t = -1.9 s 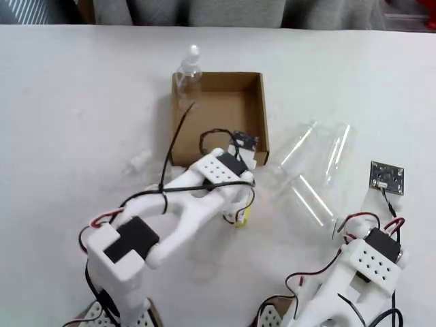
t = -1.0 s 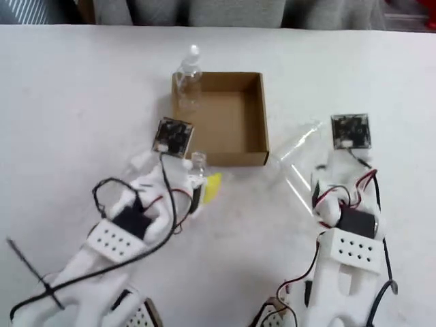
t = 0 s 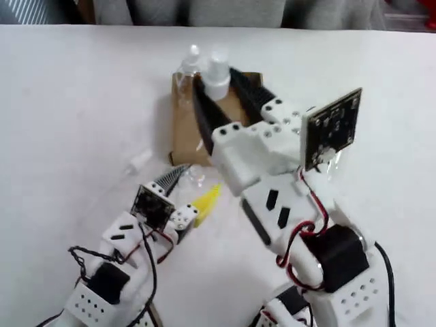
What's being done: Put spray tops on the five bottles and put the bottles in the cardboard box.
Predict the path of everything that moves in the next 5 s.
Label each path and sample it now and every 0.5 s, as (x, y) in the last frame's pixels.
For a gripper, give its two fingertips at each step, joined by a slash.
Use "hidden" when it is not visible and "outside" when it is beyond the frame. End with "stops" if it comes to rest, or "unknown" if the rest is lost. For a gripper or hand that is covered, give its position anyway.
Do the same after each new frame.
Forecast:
white spray top: (217, 77) (207, 102) (203, 113) (200, 135) (193, 154) (194, 158) (194, 159) (195, 159) (197, 160) stops
right gripper: (196, 75)/(230, 68) (189, 104)/(219, 95) (187, 116)/(214, 107) (185, 139)/(210, 130) (179, 158)/(202, 147) (180, 161)/(203, 150) (180, 163)/(202, 153) (182, 163)/(204, 154) (194, 155)/(215, 146) (212, 142)/(232, 131) (220, 126)/(230, 123)

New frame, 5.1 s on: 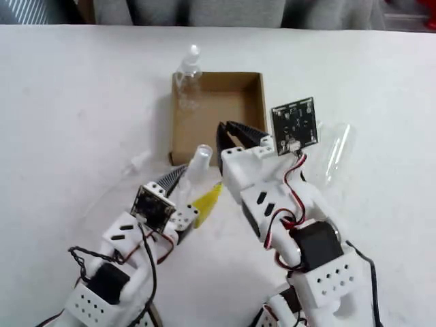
clear plastic bottle: (191, 188) (191, 189) (189, 186) (181, 170) (173, 154) (169, 127) (186, 97) (190, 100) (190, 105) stops
white spray top: (200, 163) (197, 164) (192, 162) (176, 153) (160, 144) (154, 118) (182, 75) (188, 75) stops
left gripper: (189, 164)/(222, 182) (189, 164)/(222, 185) (186, 161)/(220, 183) (174, 146)/(211, 164) (161, 130)/(203, 145) (154, 104)/(200, 115) (171, 74)/(216, 82) (178, 76)/(215, 81) (180, 80)/(214, 85) (176, 79)/(210, 83) (178, 80)/(210, 85)
right gripper: (221, 123)/(228, 122) (212, 129)/(219, 128) (211, 136)/(218, 134) (245, 142)/(251, 142) (279, 149)/(285, 151) (299, 154)/(305, 156) (298, 157)/(304, 158) stops

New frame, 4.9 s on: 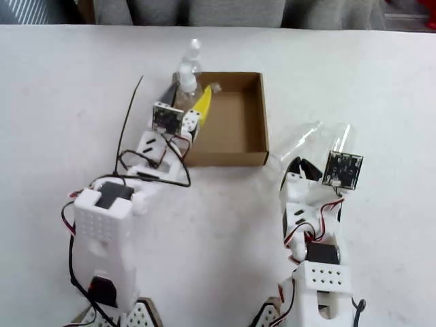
left gripper: (178, 80)/(211, 85) (176, 80)/(208, 84) (176, 83)/(209, 89) (174, 89)/(216, 99) (173, 83)/(220, 99) (163, 85)/(204, 100) (139, 98)/(157, 103) (119, 149)/(128, 149) (102, 190)/(110, 189) (101, 215)/(109, 218) (102, 216)/(110, 219)
right gripper: (298, 157)/(304, 159) (298, 157)/(304, 159) (298, 157)/(304, 159) (298, 157)/(304, 159) (298, 157)/(304, 159) (298, 157)/(304, 159) (298, 157)/(304, 159) (316, 160)/(323, 162) (320, 172)/(332, 173) (292, 189)/(319, 174) (287, 201)/(316, 184)

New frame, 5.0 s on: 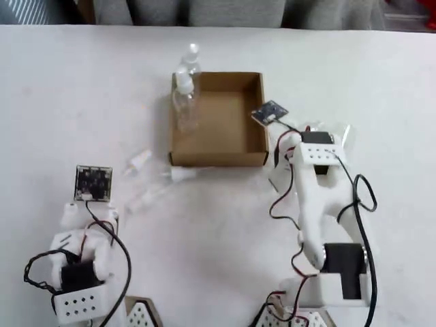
clear plastic bottle: (301, 191) (301, 192) hidden (233, 223) (232, 222) (230, 223) (230, 223) (230, 223) (232, 222) (235, 220) (237, 217)
left gripper: (102, 216)/(110, 219) (102, 216)/(110, 219) (102, 216)/(110, 219) (102, 216)/(110, 219) (102, 216)/(110, 219) (102, 216)/(110, 219) (102, 216)/(110, 219) (102, 216)/(110, 219) (124, 215)/(132, 220) (161, 214)/(168, 223) (198, 213)/(204, 225)
right gripper: (287, 201)/(316, 184) (290, 202)/(313, 185) (243, 226)/(242, 199) (233, 238)/(230, 211) (236, 233)/(234, 204) (252, 248)/(259, 223) (264, 252)/(275, 231) (264, 237)/(279, 218) (280, 230)/(295, 217) (307, 230)/(318, 223) (333, 229)/(342, 229)

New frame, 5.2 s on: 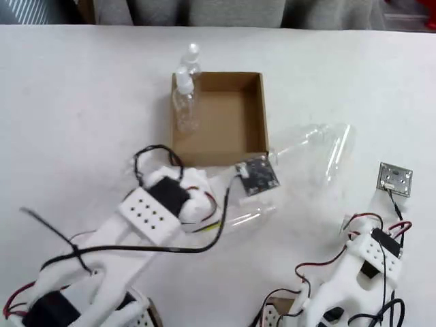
clear plastic bottle: (238, 217) (238, 217) (238, 217) (238, 217) (237, 214) (236, 212) (236, 212) (236, 209) (200, 194) (100, 210) (61, 225)
left gripper: (213, 213)/(218, 226) (233, 208)/(241, 233) (251, 196)/(260, 225) (253, 195)/(263, 231) (250, 194)/(260, 227) (246, 194)/(258, 224) (245, 195)/(257, 224) (244, 197)/(252, 222) (205, 179)/(216, 203) (100, 189)/(125, 195) (50, 196)/(78, 204)
right gripper: (344, 229)/(352, 232) (344, 229)/(352, 232) (342, 228)/(349, 231) (340, 230)/(347, 232) (340, 230)/(347, 233) (340, 230)/(347, 233) (340, 230)/(347, 233) (340, 230)/(347, 233) (340, 230)/(347, 233) (329, 225)/(338, 226) (269, 218)/(277, 214)

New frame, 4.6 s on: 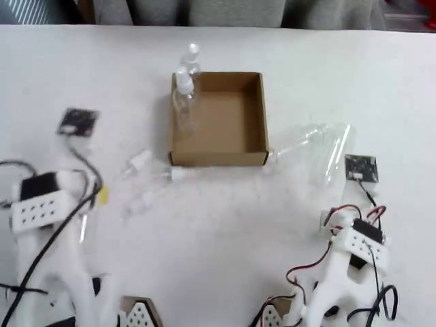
clear plastic bottle: (78, 215) (57, 228) (49, 235) (49, 235) (49, 235) (49, 235) (49, 235) (53, 228) (98, 190) (163, 170) (186, 182)
white spray top: (142, 202) (142, 202) (142, 202) hidden hidden hidden hidden hidden hidden (330, 95) (301, 66)
left gripper: (76, 193)/(105, 194) (44, 197)/(71, 206) (29, 211)/(54, 208) (29, 211)/(54, 207) (29, 210)/(54, 207) (29, 210)/(54, 206) (29, 209)/(54, 206) (36, 201)/(63, 199) (86, 169)/(116, 170) (157, 154)/(190, 167) (185, 160)/(216, 179)
right gripper: (326, 223)/(335, 225) (255, 217)/(263, 212) (206, 242)/(206, 226) (180, 231)/(177, 213) (154, 220)/(148, 199) (146, 212)/(140, 196) (145, 204)/(141, 190) (182, 160)/(190, 151) (256, 128)/(271, 125) (314, 97)/(340, 100) (278, 63)/(312, 68)

